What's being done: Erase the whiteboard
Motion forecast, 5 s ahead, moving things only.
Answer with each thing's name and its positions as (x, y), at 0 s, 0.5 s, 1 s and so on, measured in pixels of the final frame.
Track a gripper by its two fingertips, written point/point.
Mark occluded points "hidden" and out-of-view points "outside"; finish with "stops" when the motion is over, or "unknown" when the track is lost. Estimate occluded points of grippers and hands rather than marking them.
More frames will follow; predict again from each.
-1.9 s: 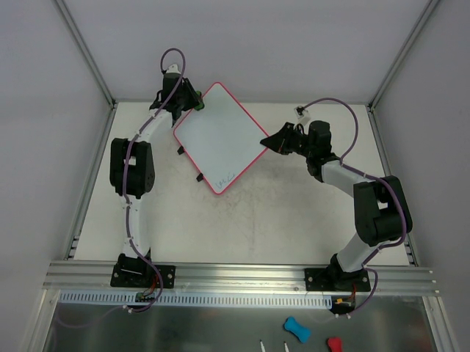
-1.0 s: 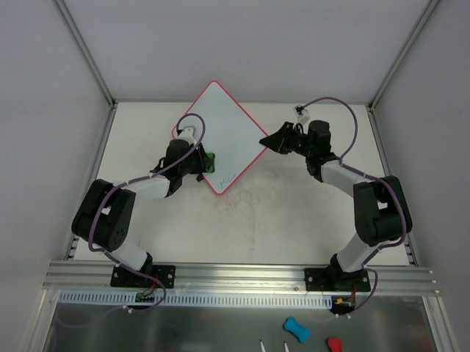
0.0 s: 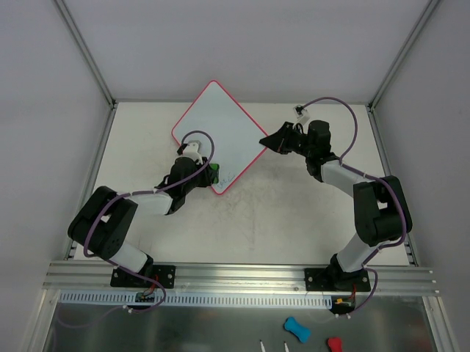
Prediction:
green eraser: (214, 174) (209, 182) (211, 183) (217, 183) (224, 182) (240, 155) (230, 173) hidden hidden (216, 189) (226, 185)
left gripper: (214, 170)/(213, 179) (209, 179)/(208, 187) (211, 179)/(210, 188) (217, 180)/(216, 188) (224, 179)/(223, 187) (241, 152)/(240, 160) (230, 170)/(229, 178) (214, 182)/(215, 191) (213, 182)/(213, 192) (216, 186)/(216, 195) (226, 182)/(224, 191)

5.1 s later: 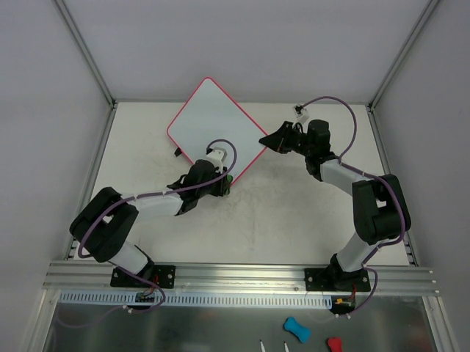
green eraser: (227, 185) (237, 173) (225, 179) (202, 187) (190, 182) (187, 198) (185, 209) stops
left gripper: (228, 181)/(225, 190) (237, 170)/(235, 178) (225, 176)/(224, 184) (201, 183)/(203, 192) (189, 178)/(192, 187) (186, 193)/(187, 201) (186, 203)/(184, 210) (190, 201)/(183, 210) (192, 196)/(185, 207) stops
right gripper: (258, 141)/(262, 144) (258, 141)/(262, 144) (258, 141)/(262, 144) (258, 141)/(262, 144) (258, 141)/(262, 144) (258, 141)/(262, 144) (256, 143)/(263, 147) (252, 147)/(264, 153) (259, 149)/(274, 159) (268, 157)/(285, 170) (282, 181)/(300, 193)

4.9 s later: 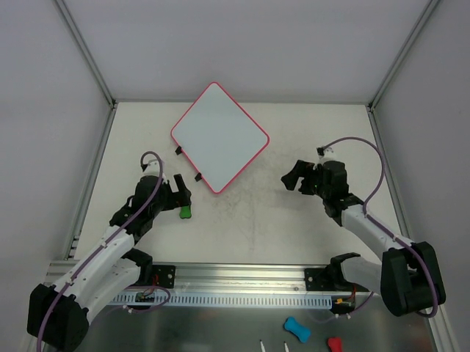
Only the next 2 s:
right gripper: (281, 179)/(300, 191) (283, 188)/(300, 199) stops

